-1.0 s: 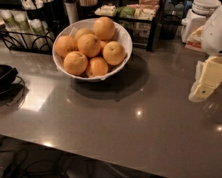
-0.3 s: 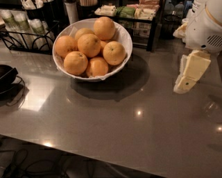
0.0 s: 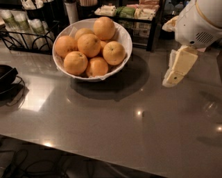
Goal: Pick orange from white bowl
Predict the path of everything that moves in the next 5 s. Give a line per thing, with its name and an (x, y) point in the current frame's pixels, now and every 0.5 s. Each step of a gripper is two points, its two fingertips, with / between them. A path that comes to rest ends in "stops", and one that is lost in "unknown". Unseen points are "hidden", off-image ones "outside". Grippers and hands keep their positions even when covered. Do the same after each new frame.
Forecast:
robot gripper: (166, 84)/(163, 28) (157, 82)/(156, 27) (134, 77)/(140, 27) (124, 73)/(131, 26) (121, 69)/(129, 26) (116, 66)/(124, 27) (113, 67)/(121, 30) (110, 67)/(118, 32) (108, 67)/(115, 35) (108, 68)/(114, 38) (108, 66)/(114, 42)

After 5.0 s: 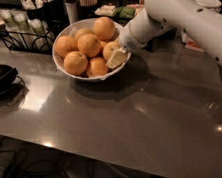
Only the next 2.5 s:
orange: (114, 53) (114, 53) (114, 53) (113, 49) (113, 44) (112, 41)
robot gripper: (108, 66)/(114, 42) (108, 66)/(114, 43) (109, 65)/(114, 43) (108, 62)/(114, 38) (108, 59)/(114, 33) (107, 56)/(114, 30)

